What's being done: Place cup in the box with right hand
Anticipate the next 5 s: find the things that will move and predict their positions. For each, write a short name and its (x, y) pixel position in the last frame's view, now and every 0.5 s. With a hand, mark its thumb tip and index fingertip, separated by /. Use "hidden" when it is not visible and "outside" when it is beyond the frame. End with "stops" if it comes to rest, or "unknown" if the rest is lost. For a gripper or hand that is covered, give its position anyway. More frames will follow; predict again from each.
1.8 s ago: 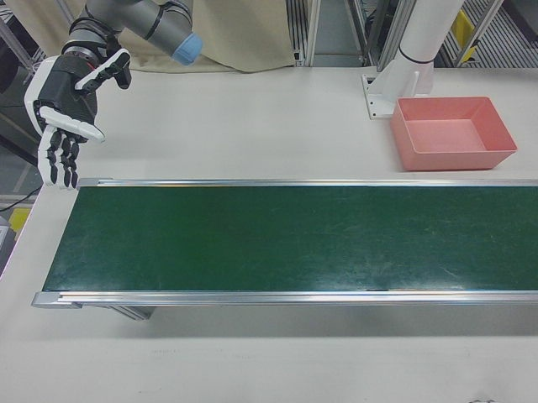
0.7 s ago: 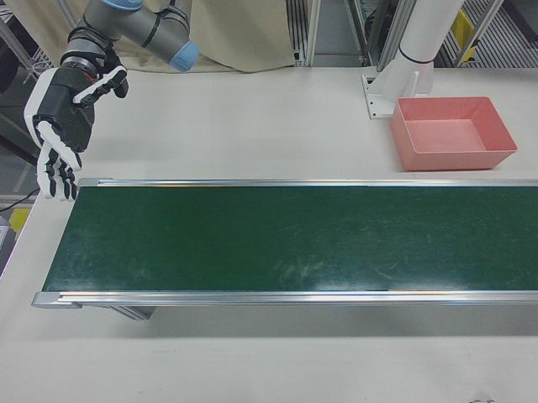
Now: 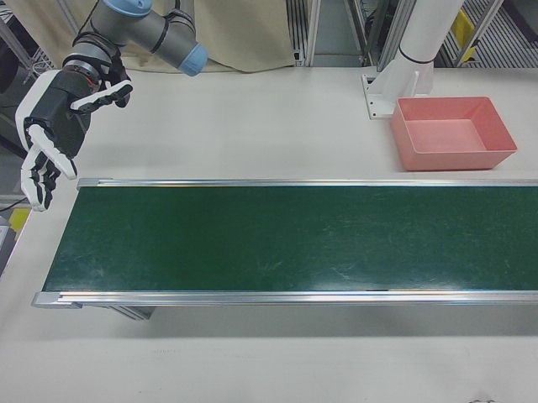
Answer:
blue plastic cup: hidden hidden hidden hidden hidden hidden hidden hidden hidden (523, 230) (497, 230)
white five-fingered robot hand: (130, 85)/(74, 176) (292, 137)/(269, 230) (337, 144)/(323, 226) (360, 156)/(349, 232) (371, 169)/(361, 242) (382, 183)/(372, 253) (379, 190)/(369, 258) (366, 191)/(353, 257) (352, 192)/(337, 257) (344, 193)/(328, 259) (342, 194)/(326, 262)

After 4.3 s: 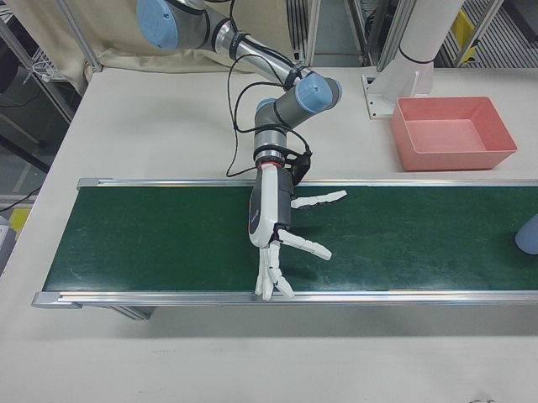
blue plastic cup: (536, 231) (510, 230) (484, 229) (457, 228) (424, 228) (393, 226) (362, 225) (331, 224) (322, 221) (331, 202) (347, 177)
white five-fingered robot hand: (346, 193)/(330, 257) (343, 194)/(327, 260) (341, 194)/(325, 264) (339, 195)/(322, 268) (345, 194)/(328, 273) (347, 194)/(331, 270) (348, 194)/(334, 267) (350, 194)/(337, 265) (341, 196)/(326, 255) (342, 179)/(336, 238) (349, 157)/(353, 213)

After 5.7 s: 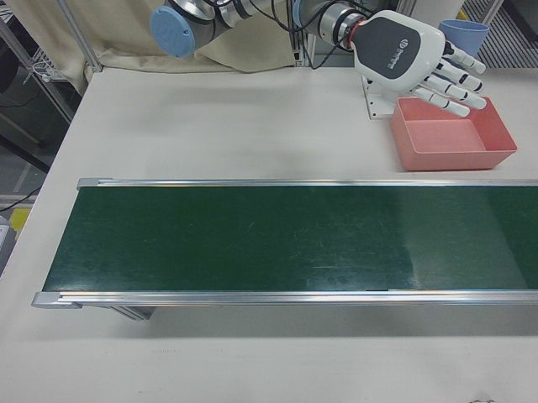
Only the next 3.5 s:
blue plastic cup: (461, 43) (462, 69) (458, 92) (444, 110) (429, 127) (425, 122) stops
white five-fingered robot hand: (461, 38)/(483, 70) (461, 64)/(480, 93) (459, 78)/(476, 107) (454, 66)/(471, 104) (448, 55)/(465, 101) (424, 54)/(448, 106) (308, 86)/(310, 152) (171, 126)/(143, 207)

